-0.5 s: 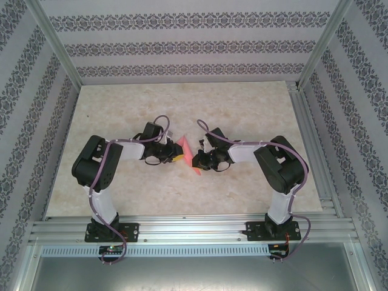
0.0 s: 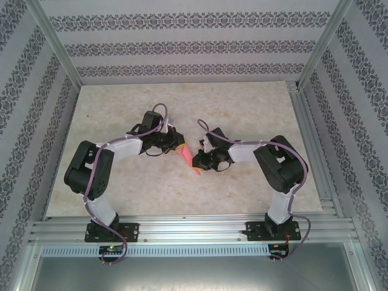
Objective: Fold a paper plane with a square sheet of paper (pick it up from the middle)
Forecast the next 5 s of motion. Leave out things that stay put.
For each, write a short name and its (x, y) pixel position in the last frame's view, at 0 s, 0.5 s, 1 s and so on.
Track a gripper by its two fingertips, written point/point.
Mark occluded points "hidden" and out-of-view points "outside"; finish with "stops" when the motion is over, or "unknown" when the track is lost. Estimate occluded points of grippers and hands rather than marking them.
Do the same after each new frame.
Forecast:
robot's left gripper: (186, 144)/(186, 143) (194, 149)/(195, 148) (191, 153)/(192, 152) (191, 152)/(191, 152) (186, 146)/(187, 146) (179, 132)/(181, 131) (190, 139)/(191, 138) (192, 152)/(192, 152) stops
robot's right gripper: (192, 167)/(193, 168) (192, 167)/(193, 168) (191, 167)/(192, 168) (192, 168)/(192, 168) (191, 167)/(192, 168) (191, 167)/(192, 168) (191, 167)/(192, 168) (191, 167)/(192, 168) (193, 165)/(194, 166) (191, 158)/(191, 158) (192, 164)/(193, 164)

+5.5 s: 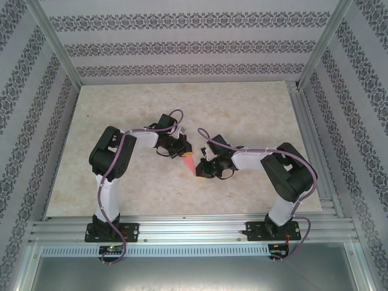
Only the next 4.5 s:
pink paper plane: (186, 152) (186, 152) (186, 152) (187, 152) (191, 153) (208, 142) (214, 140) (213, 143) stops
robot's left gripper: (192, 153)/(192, 153) (190, 142)/(194, 139) (137, 148)/(142, 142) (138, 154)/(144, 147) (139, 154)/(144, 147) (141, 153)/(145, 146) (142, 151)/(147, 144) (141, 149)/(147, 142) (105, 142)/(126, 135) (117, 136)/(137, 137)
robot's right gripper: (196, 176)/(197, 176) (201, 168)/(206, 168) (175, 152)/(182, 150) (182, 155)/(190, 151) (191, 152)/(192, 152) (207, 142)/(207, 142) (214, 143)/(215, 143) (210, 130)/(228, 130) (266, 141)/(288, 147) (259, 130)/(280, 133)

